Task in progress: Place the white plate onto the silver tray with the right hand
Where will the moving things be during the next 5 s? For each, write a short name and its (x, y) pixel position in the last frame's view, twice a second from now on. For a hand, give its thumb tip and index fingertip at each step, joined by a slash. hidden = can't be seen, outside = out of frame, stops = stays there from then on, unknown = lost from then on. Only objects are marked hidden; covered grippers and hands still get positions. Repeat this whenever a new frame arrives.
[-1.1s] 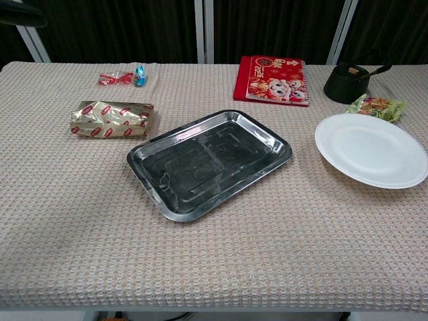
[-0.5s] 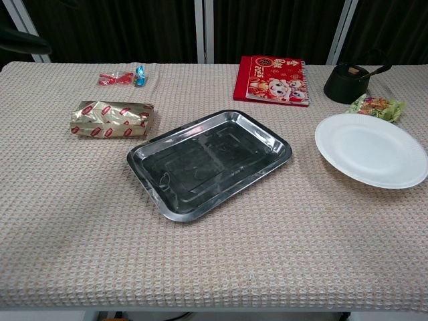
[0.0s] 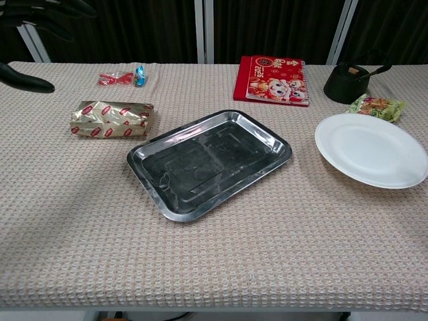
white plate: (372, 151) (372, 151) (372, 151) (372, 151) (372, 151) (371, 149) (373, 138) (372, 108) (325, 84) (235, 91) (195, 109)
left robot hand: (53, 89)/(72, 38) (47, 100)/(67, 48) (38, 102)/(61, 51) (39, 108)/(61, 55) (37, 110)/(60, 57) (38, 112)/(60, 59) (41, 114)/(64, 60) (41, 112)/(64, 60) (28, 101)/(50, 48) (10, 85)/(33, 32) outside
right robot hand: outside (427, 198)/(399, 151) (417, 195)/(402, 171) (409, 194)/(395, 169) (400, 190)/(390, 172) (400, 181)/(397, 172) (410, 153)/(407, 147) (413, 102)/(411, 95) (362, 74)/(360, 66) (262, 79)/(259, 73) (221, 96)/(218, 91)

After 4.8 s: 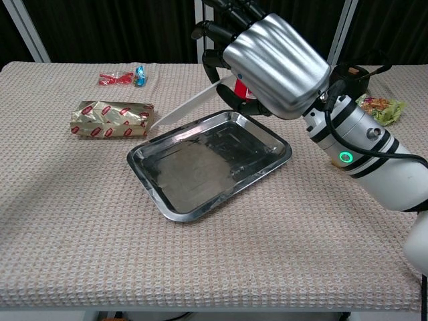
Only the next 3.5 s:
white plate: (193, 102) (198, 120) (215, 133) (220, 152) (222, 156) stops
left robot hand: outside outside (0, 82)/(13, 29) (0, 84)/(15, 31) (0, 88)/(19, 36) (0, 87)/(17, 34) outside outside
right robot hand: (219, 88)/(216, 82) (225, 109)/(222, 104) (246, 141)/(243, 137) (253, 168)/(249, 162) (254, 177)/(250, 171) (261, 184)/(226, 141) (315, 169)/(272, 96) outside

